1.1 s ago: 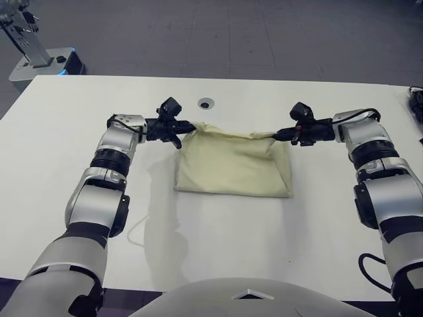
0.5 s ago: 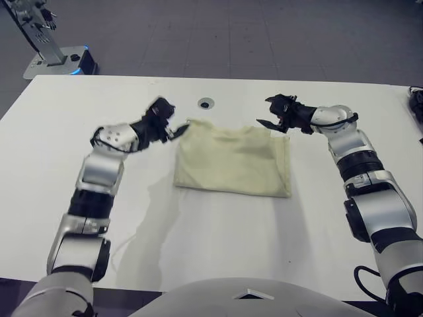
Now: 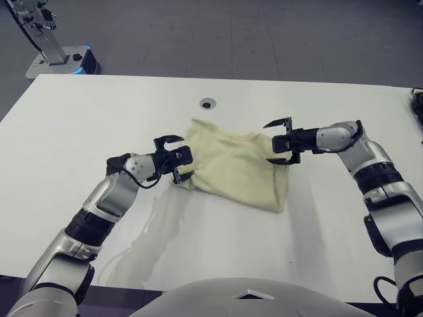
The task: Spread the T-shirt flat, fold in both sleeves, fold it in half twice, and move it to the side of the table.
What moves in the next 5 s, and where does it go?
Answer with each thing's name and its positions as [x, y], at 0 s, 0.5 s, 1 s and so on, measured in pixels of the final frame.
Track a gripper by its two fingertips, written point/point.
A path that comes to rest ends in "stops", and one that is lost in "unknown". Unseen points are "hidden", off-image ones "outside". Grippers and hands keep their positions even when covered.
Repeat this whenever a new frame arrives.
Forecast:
pale yellow T-shirt: [232, 166] [225, 170] [225, 170] [225, 170] [225, 169] [225, 170] [224, 172] [223, 174] [232, 187] [236, 198] [233, 193]
left gripper: [184, 139]/[194, 172] [213, 96]/[206, 129] [194, 152]/[194, 190] [190, 184]/[193, 215] [197, 201]/[199, 215] [201, 213]/[202, 216] [201, 217]/[201, 220] [200, 219]/[200, 222] [194, 229]/[193, 232] [192, 224]/[193, 229] [193, 191]/[195, 196]
right gripper: [263, 127]/[266, 159] [226, 162]/[238, 199] [260, 177]/[266, 216] [272, 184]/[278, 226] [271, 187]/[279, 229] [268, 189]/[275, 227] [265, 190]/[270, 212] [263, 195]/[269, 202] [271, 217]/[275, 221] [286, 215]/[290, 222] [280, 192]/[283, 199]

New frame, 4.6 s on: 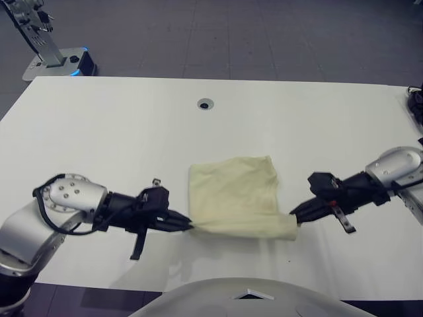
pale yellow T-shirt: [236, 200] [232, 191] [229, 184] [229, 183] [229, 183] [229, 183] [228, 182] [226, 182] [227, 181] [254, 173] [350, 157]
left gripper: [192, 222]/[194, 227] [193, 183]/[195, 188] [194, 153]/[197, 159] [192, 153]/[200, 169] [190, 153]/[202, 180] [181, 137]/[198, 169] [167, 110]/[190, 144] [154, 82]/[181, 118] [151, 69]/[180, 107] [142, 72]/[180, 103] [111, 94]/[166, 100]
right gripper: [290, 213]/[293, 221] [278, 187]/[280, 194] [266, 163]/[267, 173] [254, 155]/[255, 175] [242, 146]/[243, 178] [233, 147]/[234, 183] [227, 155]/[228, 190] [222, 163]/[222, 197] [220, 167]/[219, 199] [257, 156]/[245, 178] [364, 146]/[330, 145]

